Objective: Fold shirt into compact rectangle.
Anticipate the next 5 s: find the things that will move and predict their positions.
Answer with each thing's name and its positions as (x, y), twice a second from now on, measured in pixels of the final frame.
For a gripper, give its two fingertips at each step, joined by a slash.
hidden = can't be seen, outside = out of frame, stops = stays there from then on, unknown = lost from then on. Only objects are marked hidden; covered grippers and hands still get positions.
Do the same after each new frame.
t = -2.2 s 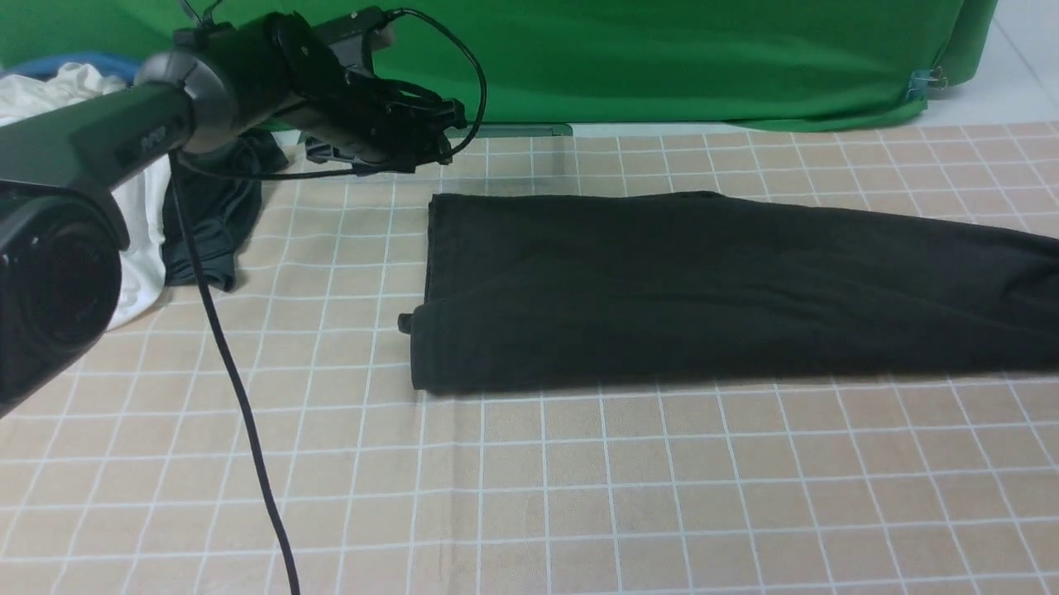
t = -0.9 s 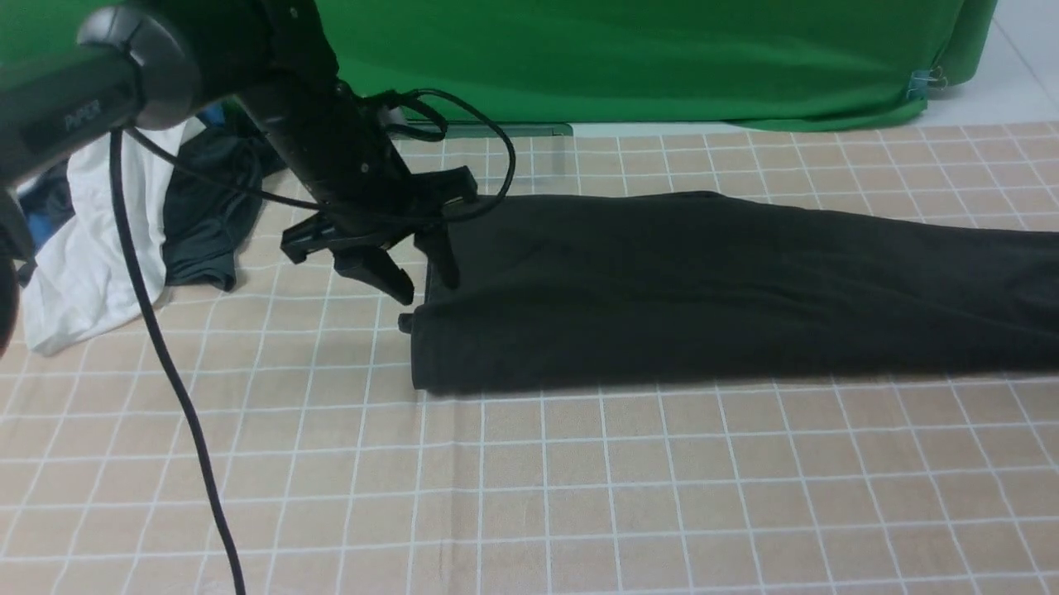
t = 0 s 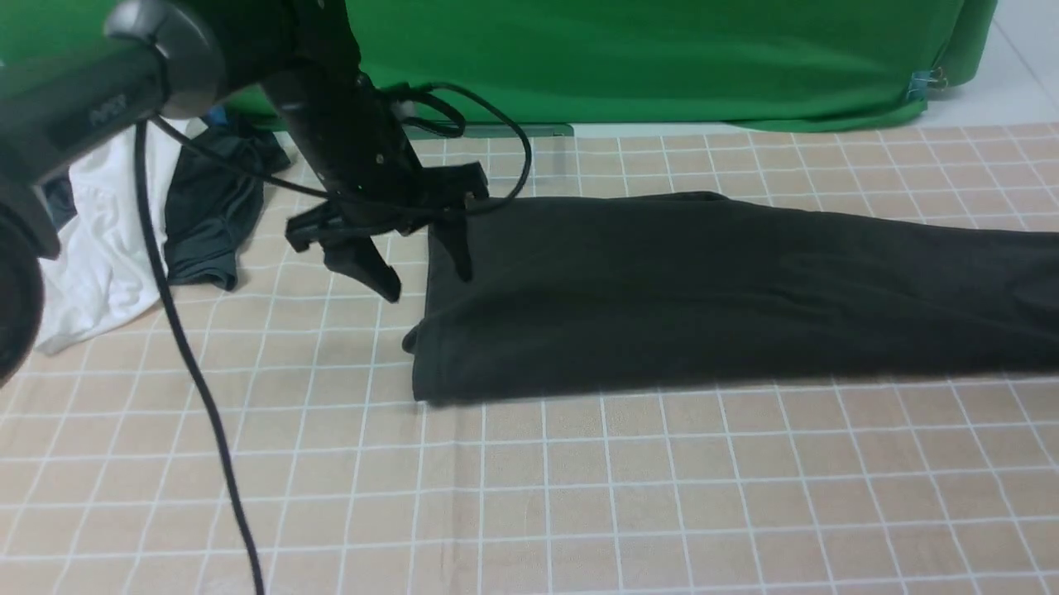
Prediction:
dark gray shirt: (731, 296) (731, 296) (717, 296) (703, 297) (688, 297) (688, 297) (688, 297) (652, 340) (616, 383) (588, 449) (588, 476)
robot's left gripper: (402, 290)/(464, 275) (418, 358)/(476, 338) (440, 367)/(483, 351) (443, 326)/(463, 318) (385, 298)/(406, 292) (385, 297)/(406, 291) (381, 295)/(401, 289) (329, 245)/(352, 242) (224, 396)/(251, 393) (167, 456)/(190, 454) (170, 558)/(193, 555)
robot's right gripper: outside outside outside outside outside outside (1055, 328)/outside outside outside outside outside

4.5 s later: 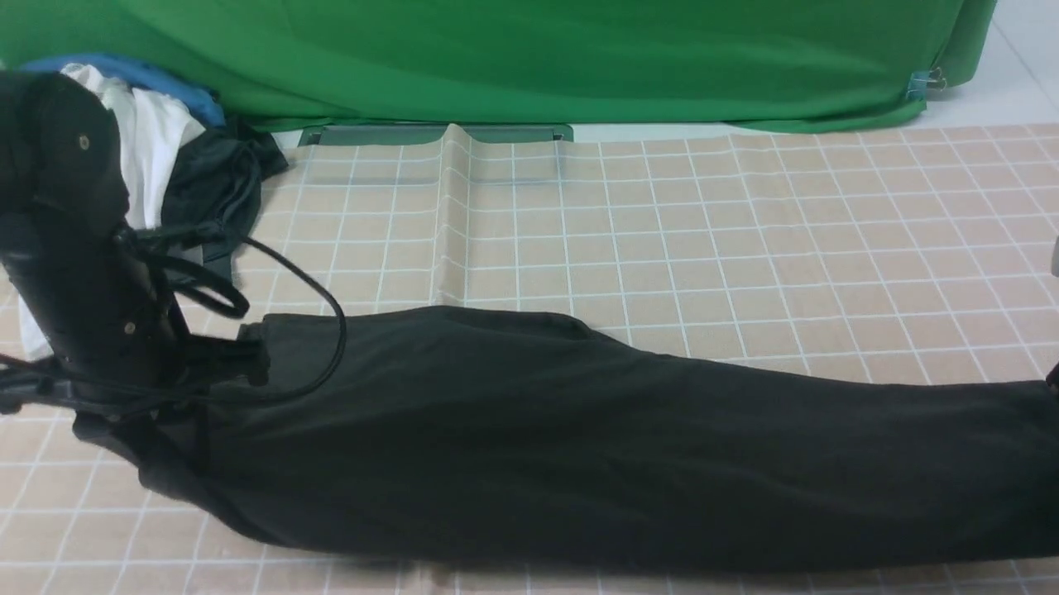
dark gray shirt: (586, 453) (588, 478) (586, 485) (579, 481) (576, 477) (574, 472) (571, 468) (569, 464) (567, 461) (564, 457) (561, 453)
robot's left gripper: (167, 463)/(190, 461) (165, 574)/(189, 570) (118, 542)/(187, 533) (168, 408)/(251, 394) (229, 411)/(286, 403) (251, 390)/(256, 390) (248, 328)/(257, 327) (208, 307)/(283, 296) (204, 293)/(281, 282) (172, 265)/(256, 257) (171, 242)/(241, 240)
robot's right gripper: outside outside outside outside outside outside outside (1046, 510)/outside (1038, 520)/outside outside (1007, 384)/(1024, 386)

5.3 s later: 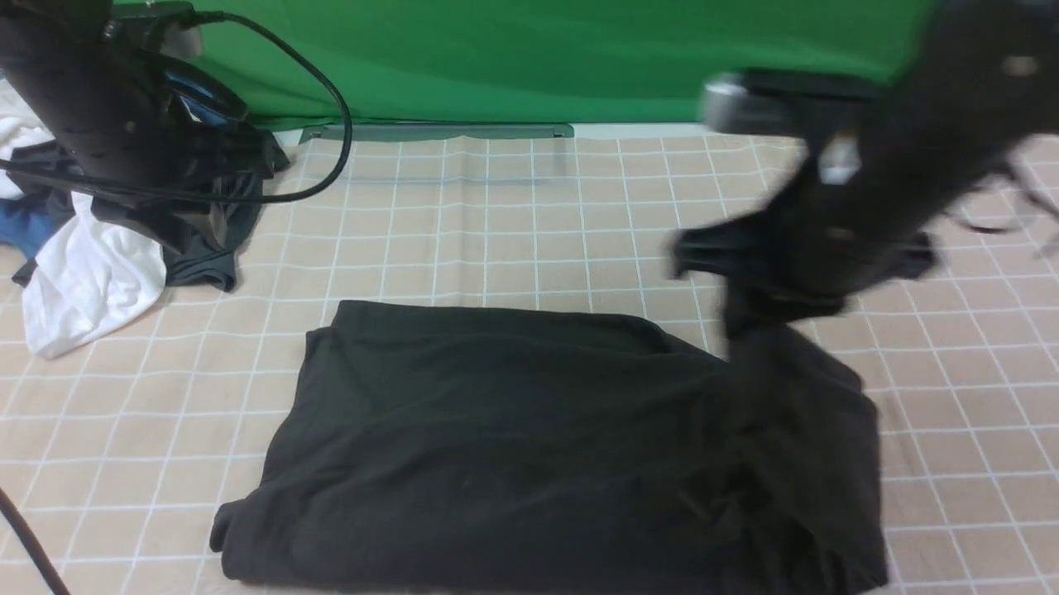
dark gray shirt: (559, 451) (501, 452) (470, 452) (453, 453) (458, 452) (468, 451) (476, 451) stops
robot's left gripper: (189, 236)/(213, 235) (113, 153)/(116, 153) (86, 118)/(89, 118) (87, 113)/(90, 113) (88, 113)/(91, 113) (92, 96)/(96, 96) (99, 97)/(102, 97) (96, 96)/(99, 95) (117, 86)/(120, 86) (139, 76)/(142, 76) (140, 76)/(143, 76)
robot's right gripper: (728, 323)/(744, 324) (375, 343)/(391, 342) (248, 365)/(272, 365) (283, 403)/(353, 387) (579, 487)/(582, 485) (635, 518)/(638, 517) (662, 513)/(665, 512) (729, 492)/(733, 491) outside outside outside

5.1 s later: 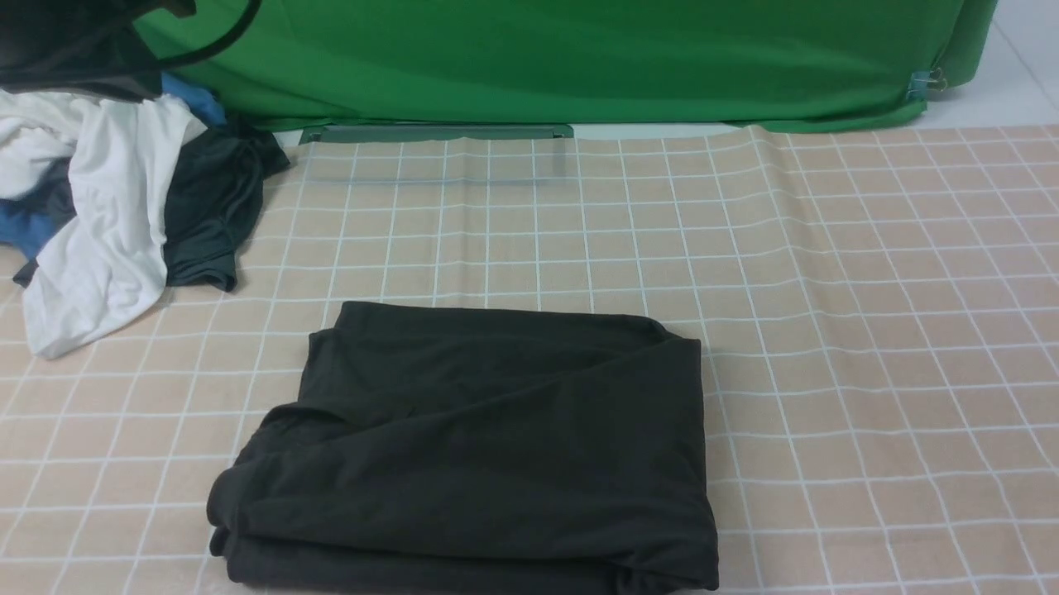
robot's left gripper: (140, 76)/(143, 76) (124, 50)/(127, 49) (126, 28)/(129, 27) (89, 92)/(93, 92) (24, 206)/(27, 206) (46, 365)/(49, 364) (16, 305)/(20, 305) outside (62, 341)/(65, 341) (33, 310)/(36, 309) (14, 322)/(17, 322)

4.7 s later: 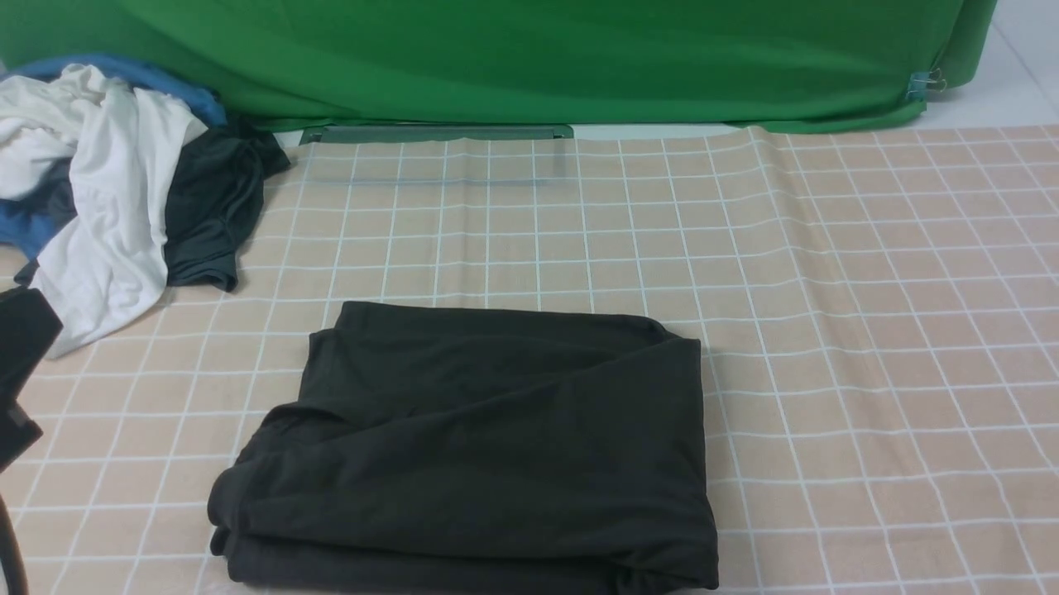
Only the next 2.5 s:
robot's left gripper: (27, 310)/(30, 310) (8, 395)/(12, 394) (52, 516)/(56, 516) stops

